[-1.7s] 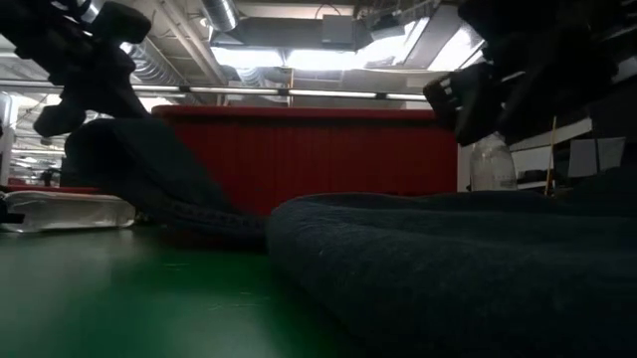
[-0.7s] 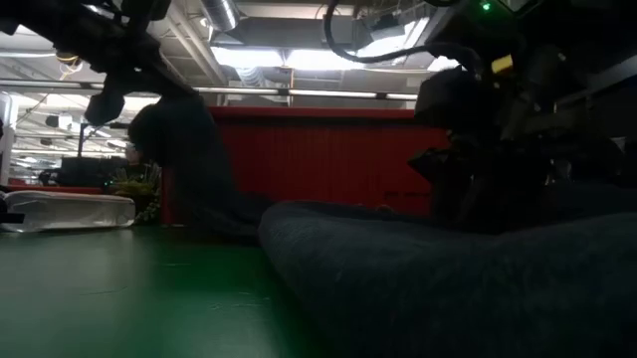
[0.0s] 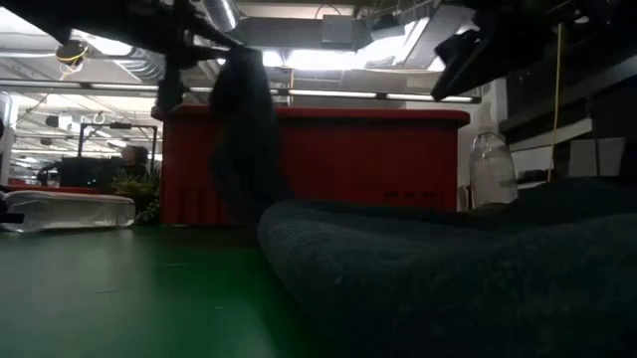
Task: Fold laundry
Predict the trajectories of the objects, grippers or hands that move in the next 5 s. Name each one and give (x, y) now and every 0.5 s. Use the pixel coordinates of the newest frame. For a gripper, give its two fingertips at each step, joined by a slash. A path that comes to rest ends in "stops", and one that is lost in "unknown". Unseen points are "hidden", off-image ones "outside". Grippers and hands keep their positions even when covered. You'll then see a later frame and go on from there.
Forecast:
dark blue jeans: (446, 251) (450, 252) (455, 252) (458, 253) stops
left gripper: (249, 49)/(245, 55) (328, 81)/(324, 87) (408, 113)/(402, 120) (429, 105)/(422, 116) (436, 87)/(427, 102) (439, 72)/(428, 91) (422, 69)/(413, 86) (406, 66)/(397, 81) (396, 65)/(387, 80) stops
right gripper: (434, 98)/(440, 100) (447, 99)/(456, 101) (460, 100)/(473, 102) (463, 101)/(476, 103) (464, 101)/(476, 103) (466, 106)/(478, 108) (478, 131)/(490, 132) (490, 156)/(502, 157) (500, 180)/(513, 179) (503, 196)/(516, 195) (503, 192)/(515, 192)

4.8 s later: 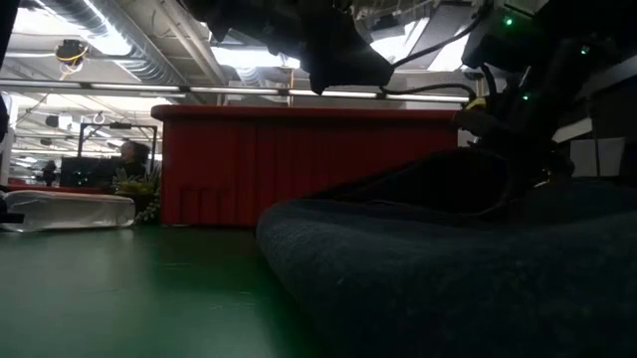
dark blue jeans: (462, 255) (462, 253) (463, 252) (463, 252) (463, 254) (463, 255) (461, 263) (459, 265) stops
left gripper: (393, 69)/(385, 85) (394, 69)/(385, 85) (394, 69)/(385, 85) (385, 87)/(377, 100) (376, 111)/(368, 120) (357, 148)/(351, 156) (314, 200)/(299, 203) (311, 198)/(297, 200) (326, 168)/(319, 172) (336, 158)/(330, 163) (341, 161)/(335, 167)
right gripper: (502, 201)/(514, 201) (505, 178)/(516, 178) (509, 155)/(519, 156) (516, 163)/(526, 163) (531, 179)/(541, 176) (472, 139)/(481, 142) (502, 201)/(523, 201) (516, 216)/(537, 215) (502, 184)/(518, 186) (480, 159)/(496, 167) (480, 166)/(496, 173)

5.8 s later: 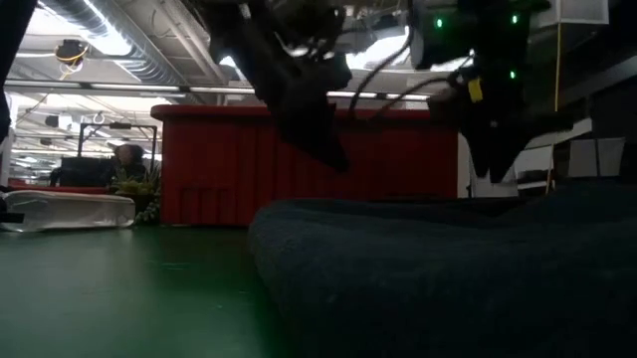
dark blue jeans: (454, 268) (454, 268) (454, 268) (454, 268) (454, 268) (454, 268) (456, 268) (448, 266) (388, 208) (328, 149) (314, 136)
left gripper: (349, 166)/(342, 172) (350, 152)/(342, 158) (350, 149)/(342, 156) (350, 147)/(342, 155) (350, 147)/(342, 155) (350, 147)/(342, 155) (351, 147)/(343, 156) (350, 133)/(341, 143) outside outside outside
right gripper: (481, 177)/(496, 183) (535, 141)/(568, 137) outside outside outside outside outside outside outside (494, 85)/(514, 85) (467, 89)/(485, 89)

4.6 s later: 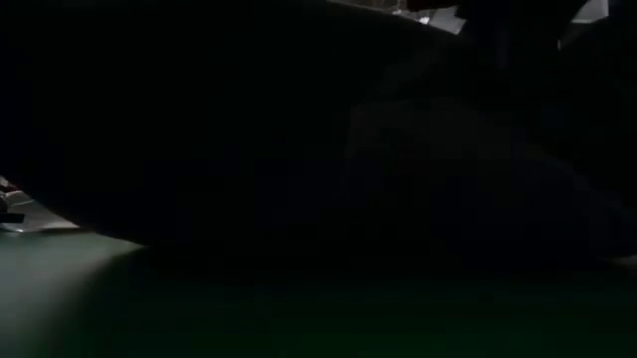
dark blue jeans: (317, 137) (314, 135) (313, 134) (307, 136) (302, 137) (301, 138) (312, 136) (323, 117) (356, 115) (406, 126) (437, 150)
left gripper: outside outside outside outside outside outside (165, 58)/(135, 62) outside outside (281, 12)/(271, 16) (301, 58)/(291, 62)
right gripper: (494, 85)/(514, 85) (460, 89)/(478, 89) (438, 89)/(456, 87) (421, 92)/(437, 91) (402, 96)/(418, 96) (400, 97)/(416, 97) (414, 87)/(430, 87) outside outside (538, 25)/(551, 25) (524, 62)/(538, 62)

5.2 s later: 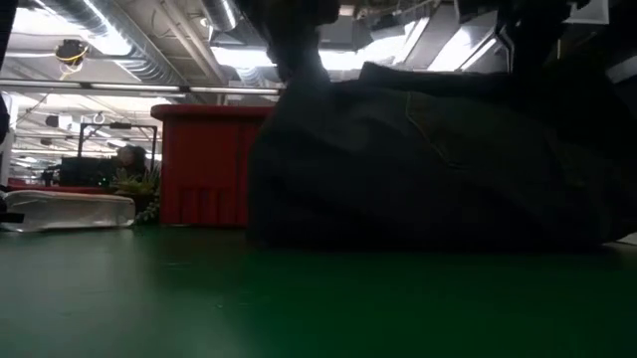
dark blue jeans: (446, 162) (452, 182) (454, 189) (455, 193) (460, 201) (456, 209) (456, 209) (452, 213) (435, 219) (418, 218) (401, 216)
left gripper: (313, 86)/(303, 89) (327, 115)/(318, 119) (327, 124)/(317, 127) (329, 126)/(318, 129) (339, 117)/(331, 120) (356, 91)/(351, 95) (341, 120)/(335, 125) (302, 190)/(293, 192) (258, 214)/(243, 216) (273, 182)/(255, 183) (288, 150)/(266, 150)
right gripper: (517, 84)/(530, 84) (497, 131)/(509, 131) (488, 147)/(500, 147) (487, 152)/(500, 152) (493, 156)/(507, 157) (481, 147)/(495, 157) (485, 157)/(503, 163) (499, 177)/(521, 184) (499, 203)/(527, 205) (495, 163)/(525, 165) (490, 123)/(523, 124)

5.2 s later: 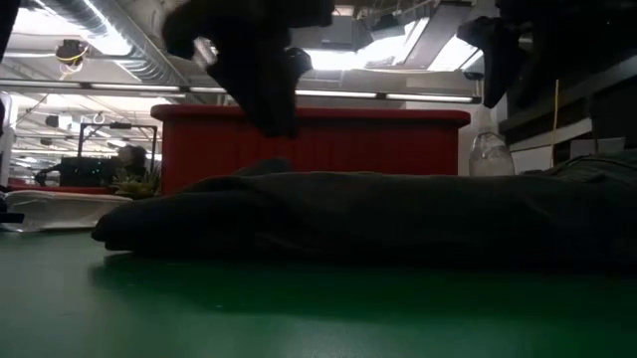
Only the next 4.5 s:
left gripper: (295, 137)/(271, 136) (277, 183)/(265, 181) (263, 211)/(249, 209) (277, 191)/(267, 189) (280, 189)/(272, 187) (276, 208)/(264, 206) (289, 197)/(279, 195) (282, 164)/(274, 165) (218, 138)/(207, 142) (187, 193)/(171, 191)
right gripper: (489, 107)/(523, 108) (535, 161)/(575, 169) (565, 203)/(603, 207) (537, 167)/(570, 171) (514, 161)/(541, 164) (517, 197)/(540, 199) (523, 195)/(550, 198) (501, 161)/(528, 164) (511, 143)/(562, 139) (547, 189)/(599, 197)

